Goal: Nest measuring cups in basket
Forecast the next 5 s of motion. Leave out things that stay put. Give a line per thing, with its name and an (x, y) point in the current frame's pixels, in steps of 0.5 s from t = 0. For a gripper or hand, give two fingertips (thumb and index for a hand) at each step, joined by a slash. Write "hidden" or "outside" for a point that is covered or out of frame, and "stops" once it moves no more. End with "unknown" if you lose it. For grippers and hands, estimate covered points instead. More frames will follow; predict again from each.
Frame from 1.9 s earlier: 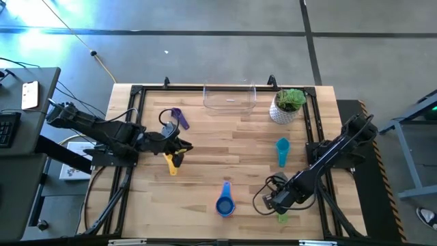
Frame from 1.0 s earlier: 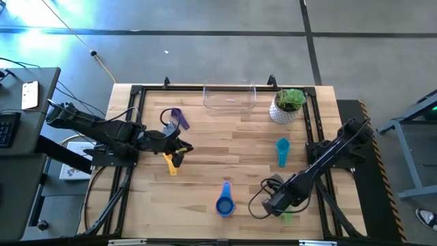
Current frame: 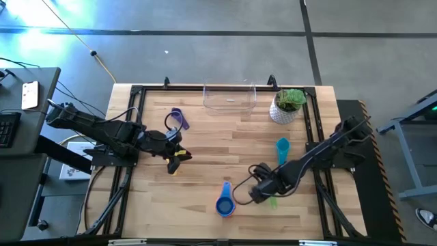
green measuring cup: (272, 195) (263, 180) (247, 171) (229, 178) (226, 191) (225, 196) stops
white sheet of paper: hidden hidden hidden hidden (369, 149) (358, 105) (343, 68) (320, 19) (326, 15) (339, 3) hidden
human hand: outside outside outside outside (370, 140)/(367, 145) (359, 97)/(356, 103) (347, 56)/(344, 62) (326, 10)/(325, 14) (321, 5)/(322, 10) outside outside
robot's left gripper: (192, 155)/(192, 157) (192, 151)/(193, 152) (192, 150)/(193, 151) (192, 147)/(194, 147) stops
robot's right gripper: (262, 187)/(262, 187) (250, 175)/(250, 175) (239, 173)/(239, 173) (236, 188)/(236, 188) (233, 200)/(233, 200) (230, 205)/(230, 205) stops

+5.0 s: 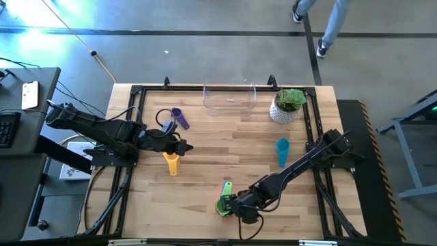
robot's left gripper: (192, 147)/(193, 147) (191, 147)/(193, 147) (191, 149)/(192, 150) (190, 155)/(191, 157) (189, 160)/(190, 162) stops
robot's right gripper: (232, 204)/(230, 205) (233, 203)/(231, 203) (230, 194)/(228, 192) (225, 183)/(225, 180) (225, 200)/(225, 197) (225, 214)/(225, 211) (227, 216)/(226, 214) (226, 215)/(225, 212) (229, 216)/(227, 212) stops

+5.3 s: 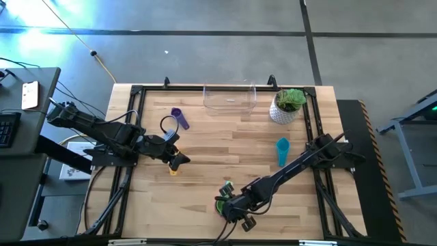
green measuring cup: (224, 200) (224, 200) (223, 198) (222, 197) (222, 197) (223, 196) (223, 193) (224, 180) (225, 166) hidden hidden
robot's right gripper: (229, 215)/(227, 211) (229, 213)/(227, 209) (228, 212)/(228, 212) (223, 209)/(223, 209) (225, 211)/(225, 211) (224, 211)/(224, 210) (223, 210)/(223, 210) (223, 206)/(223, 206) (221, 178)/(221, 178) (227, 163)/(227, 163) (226, 160)/(226, 160)

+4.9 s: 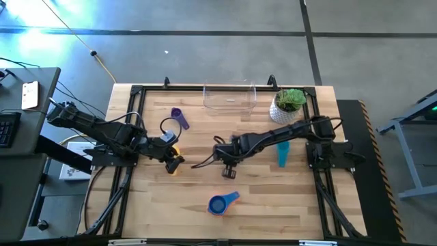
robot's left gripper: (183, 158)/(184, 160) (183, 159)/(184, 161) (179, 159)/(181, 161) (177, 154)/(179, 156) (176, 153)/(178, 154) (176, 153)/(177, 155) (165, 146)/(167, 147) (159, 147)/(162, 148) (156, 150)/(158, 151) (157, 146)/(159, 146) (157, 146)/(159, 146)
robot's right gripper: (226, 160)/(226, 160) (226, 161)/(227, 159) (217, 161)/(218, 158) (215, 161)/(217, 158) (217, 185)/(219, 182) (219, 198)/(220, 195) (221, 177)/(221, 173) (207, 153)/(208, 150) (192, 141)/(193, 139) (184, 135)/(185, 133) (179, 147)/(180, 145)

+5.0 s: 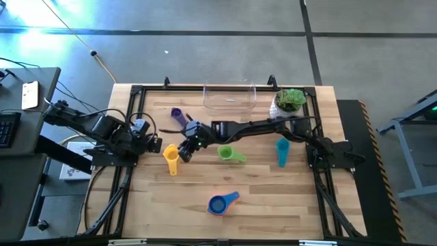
yellow measuring cup: (171, 159) (171, 159) (171, 159) (171, 159) (171, 159) (173, 159) (175, 160) (183, 161) (197, 170) (216, 193) (220, 199)
robot's left gripper: (157, 146)/(159, 146) (157, 146)/(159, 146) (157, 145)/(159, 145) (154, 137)/(156, 137) stops
robot's right gripper: (179, 147)/(180, 145) (179, 151)/(181, 150) (175, 146)/(177, 144) (170, 133)/(173, 130) (174, 146)/(178, 143) (176, 149)/(180, 146) (178, 152)/(181, 150) (181, 153)/(182, 153) (193, 162)/(193, 162) (207, 186)/(207, 186) (211, 198)/(211, 198)

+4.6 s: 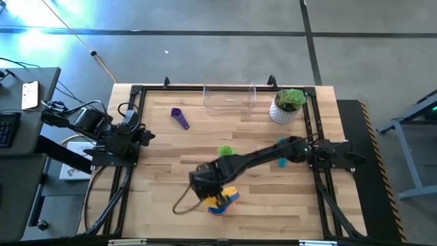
robot's right gripper: (208, 192)/(208, 192) (211, 198)/(211, 198) (212, 200)/(212, 200) (212, 200)/(211, 198) (212, 198)/(210, 196) (222, 200)/(222, 197) (223, 200)/(223, 197) (226, 206)/(226, 203) (223, 211)/(223, 208) (221, 206)/(221, 203) (219, 179)/(220, 176)

